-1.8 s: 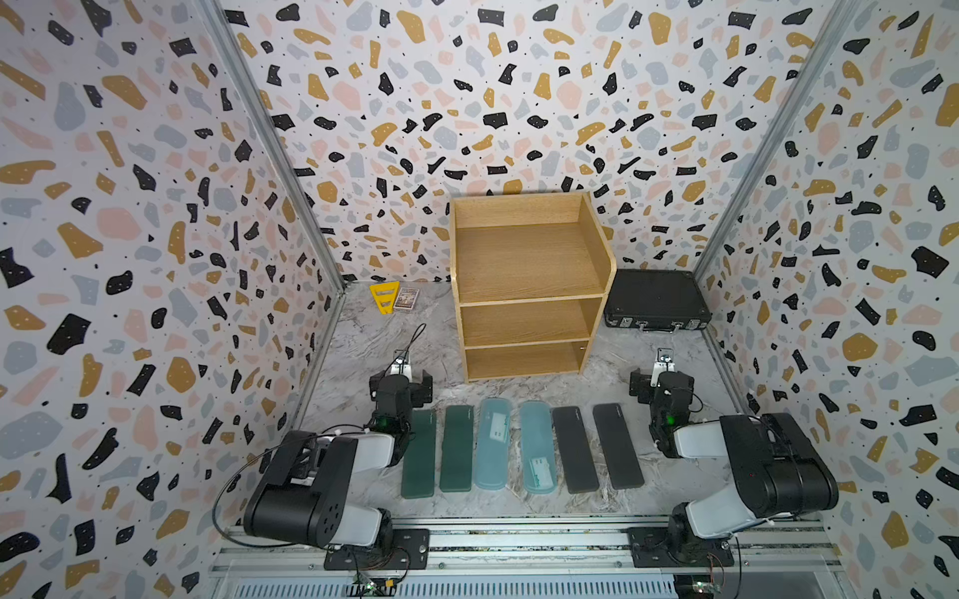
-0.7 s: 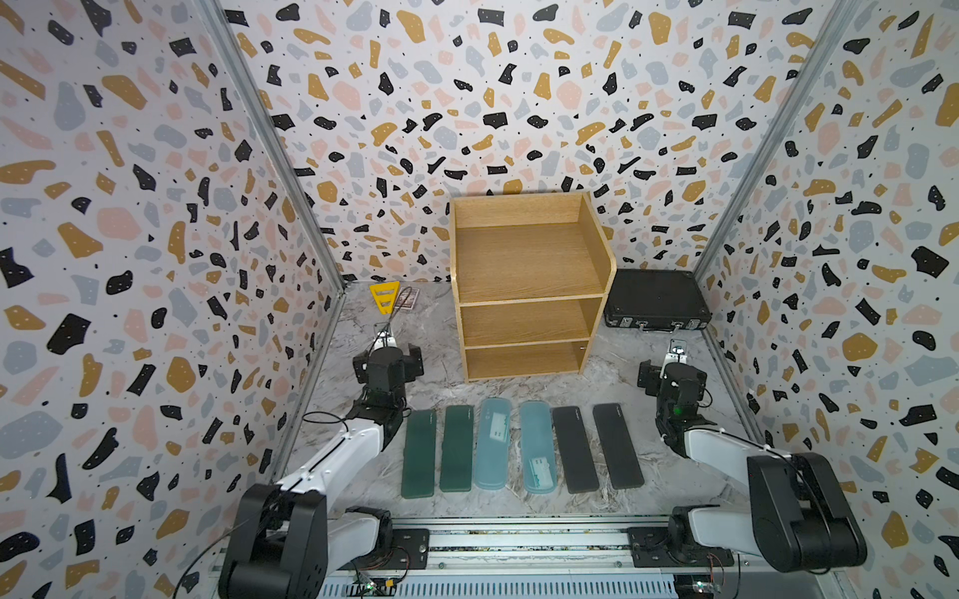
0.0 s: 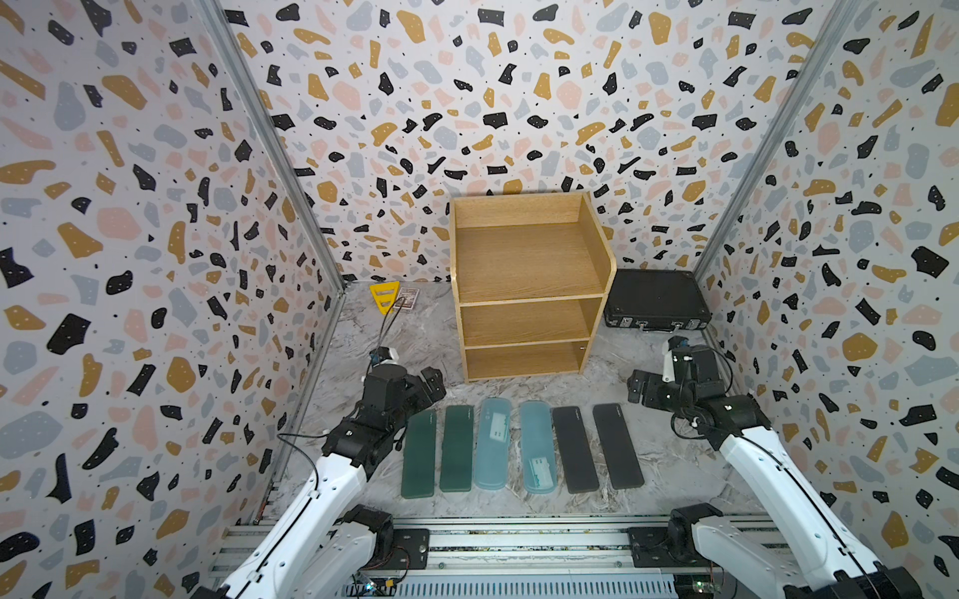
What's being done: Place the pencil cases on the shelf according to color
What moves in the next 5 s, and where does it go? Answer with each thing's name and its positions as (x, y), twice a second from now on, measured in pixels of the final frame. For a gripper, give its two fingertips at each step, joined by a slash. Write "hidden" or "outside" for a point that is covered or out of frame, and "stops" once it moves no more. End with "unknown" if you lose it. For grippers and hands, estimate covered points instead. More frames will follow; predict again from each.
black pencil case: (617, 445) (617, 445) (617, 445) (617, 445) (617, 445) (617, 445) (616, 443) (618, 436) (615, 420) (606, 396) (591, 361)
left gripper: (397, 370)/(439, 373) (435, 385)/(463, 393) (449, 393)/(472, 403) (454, 399)/(477, 408) (455, 401)/(477, 410) (454, 403)/(475, 412) (453, 404)/(474, 413) (453, 402)/(474, 411) (453, 398)/(474, 408) (453, 388)/(474, 399) (453, 371)/(474, 382)
right gripper: (632, 379)/(674, 371) (610, 425)/(645, 416) (602, 448)/(637, 440) (601, 457)/(638, 450) (602, 457)/(638, 451) (602, 458)/(637, 452) (602, 457)/(636, 451) (605, 453)/(638, 449) (604, 441)/(636, 436) (598, 421)/(630, 414) (585, 388)/(618, 378)

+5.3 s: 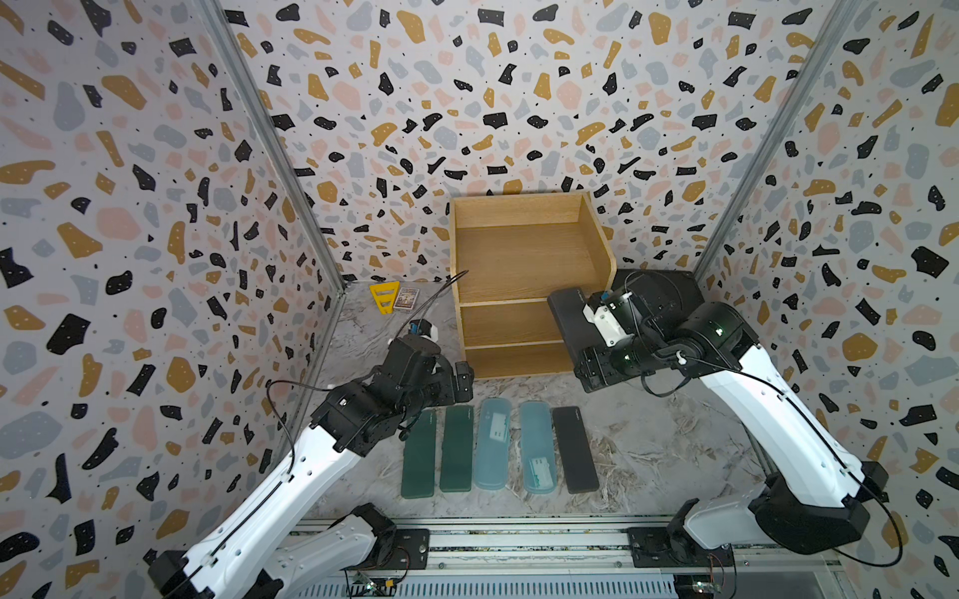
black pencil case: (580, 335) (568, 298) (569, 272) (566, 261) (563, 250) (558, 239) (557, 246) (556, 261) stops
left gripper: (453, 365)/(474, 376) (458, 349)/(479, 359) (462, 349)/(483, 360) (463, 356)/(484, 367) (465, 358)/(485, 368) (465, 360)/(485, 371) (463, 361)/(484, 371) (462, 361)/(482, 371) (456, 364)/(477, 374) (451, 385)/(472, 395) (451, 415)/(472, 425)
right gripper: (575, 364)/(608, 353) (562, 320)/(592, 311) (557, 291)/(589, 285) (551, 282)/(584, 277) (548, 271)/(581, 267) (545, 261)/(576, 258) (543, 265)/(577, 260) (541, 274)/(578, 267) (554, 270)/(590, 262) (584, 334)/(617, 324) (601, 410)/(630, 398)

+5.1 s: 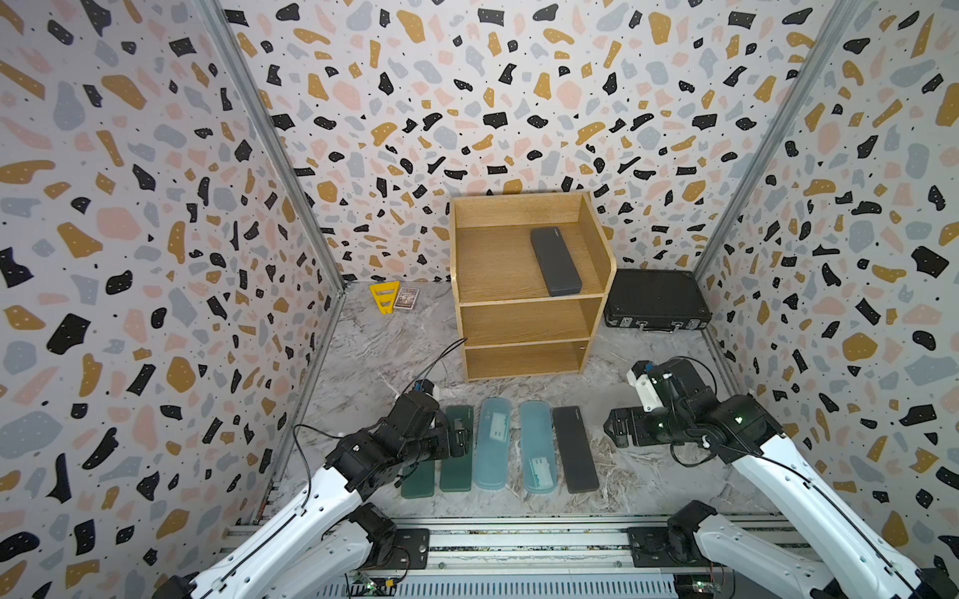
black pencil case: (575, 448) (575, 448) (575, 448) (575, 448) (575, 448) (575, 448) (574, 449) (576, 449) (587, 441) (584, 422) (569, 403)
left gripper: (451, 421)/(472, 431) (459, 429)/(479, 441) (463, 435)/(483, 448) (464, 438)/(484, 452) (463, 437)/(482, 449) (463, 437)/(482, 449) (462, 437)/(482, 449) (461, 437)/(480, 449) (461, 433)/(480, 445) (462, 420)/(483, 431) (459, 409)/(480, 420)
right gripper: (604, 425)/(632, 413) (600, 447)/(626, 436) (589, 460)/(616, 450) (573, 468)/(605, 458) (559, 470)/(598, 462) (558, 473)/(597, 466) (558, 474)/(595, 468) (563, 475)/(597, 469) (574, 471)/(609, 464) (575, 459)/(611, 450) (567, 445)/(603, 434)

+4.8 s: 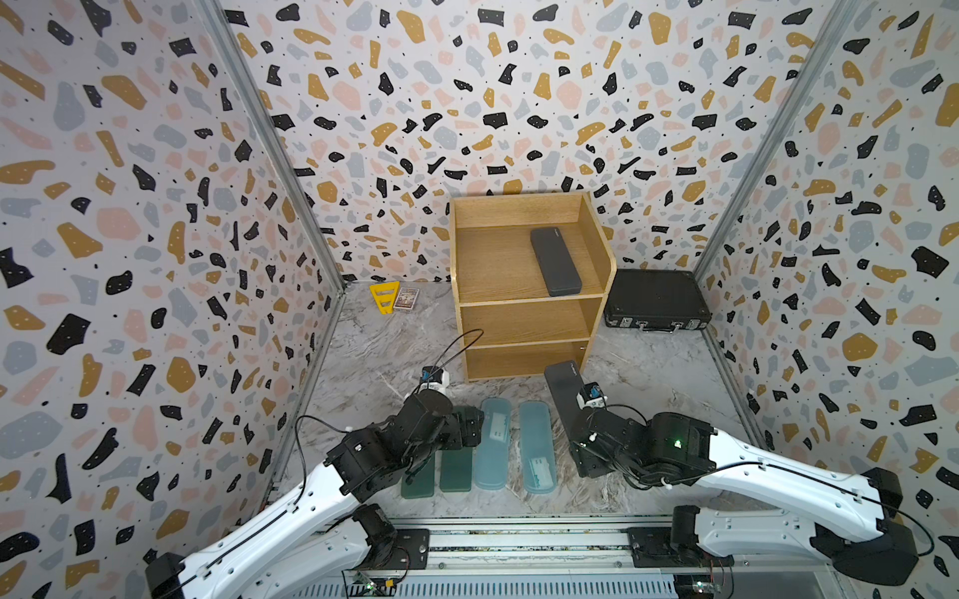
black pencil case: (575, 409) (560, 395) (545, 379) (539, 349) (526, 315) (516, 284) (511, 268) (504, 259) stops
left gripper: (463, 410)/(484, 421) (454, 407)/(475, 418) (447, 403)/(468, 413) (447, 398)/(468, 409) (449, 384)/(470, 394) (442, 355)/(463, 363) (445, 358)/(466, 367) (447, 359)/(468, 368) (446, 361)/(467, 370) (444, 372)/(465, 381) (445, 388)/(466, 398)
right gripper: (571, 451)/(607, 440) (560, 437)/(596, 425) (550, 424)/(584, 410) (542, 392)/(577, 379) (524, 352)/(559, 341) (508, 311)/(541, 303) (502, 296)/(535, 290) (494, 286)/(528, 281) (490, 285)/(529, 279) (497, 296)/(538, 290) (555, 346)/(592, 338)

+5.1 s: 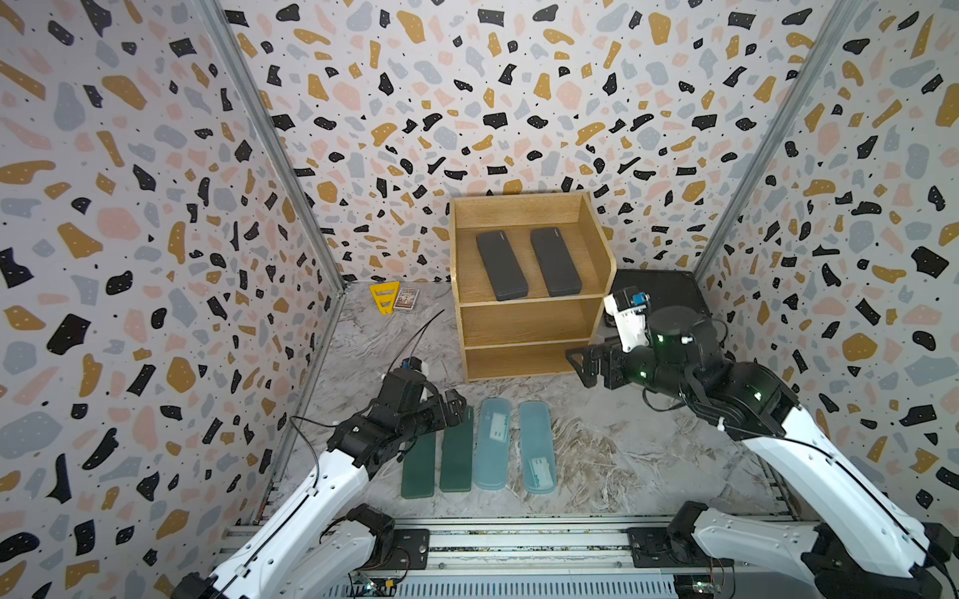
left gripper: (445, 391)/(466, 401) (459, 417)/(480, 428) (471, 432)/(491, 443) (473, 434)/(492, 446) (477, 434)/(496, 446) (482, 434)/(502, 445) (494, 431)/(514, 442) (489, 427)/(508, 437) (477, 424)/(496, 434) (465, 424)/(484, 435) (458, 424)/(478, 434)
right gripper: (566, 356)/(602, 347) (579, 423)/(608, 412) (566, 447)/(595, 437) (543, 454)/(574, 445) (542, 463)/(572, 453) (542, 473)/(572, 463) (550, 473)/(578, 463) (535, 475)/(566, 466) (520, 475)/(559, 467) (529, 476)/(565, 468) (537, 477)/(571, 468)

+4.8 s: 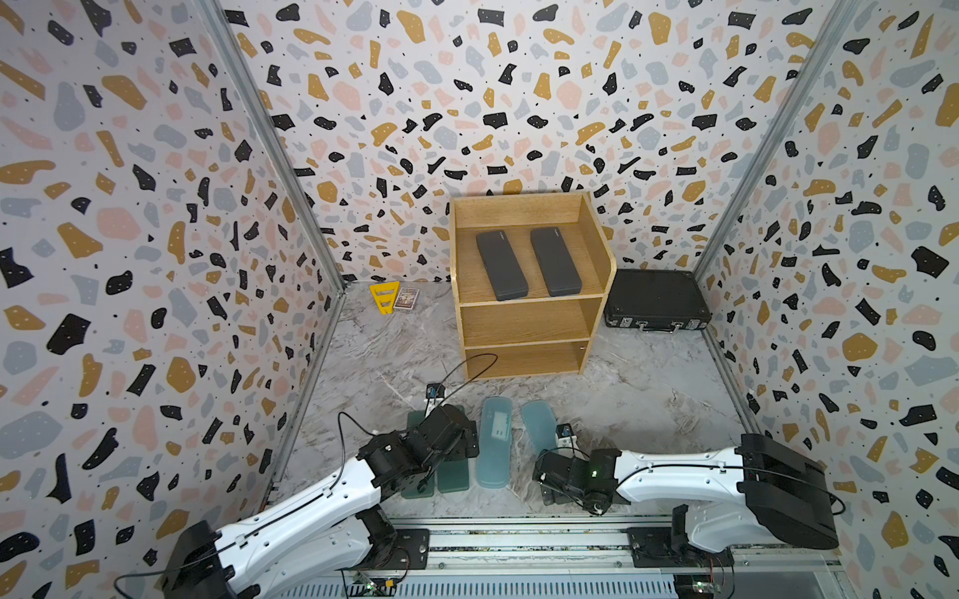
light blue pencil case: (545, 445) (546, 445) (547, 445) (547, 445) (555, 447) (568, 436) (566, 410) (563, 372) (558, 344) (554, 331) (551, 325)
right gripper: (536, 478)/(571, 469) (537, 475)/(571, 466) (538, 473)/(571, 464) (539, 474)/(572, 465) (549, 478)/(582, 469) (562, 471)/(595, 463) (560, 445)/(593, 436) (556, 402)/(587, 394) (550, 370)/(580, 363) (545, 355)/(575, 349) (542, 347)/(571, 343)

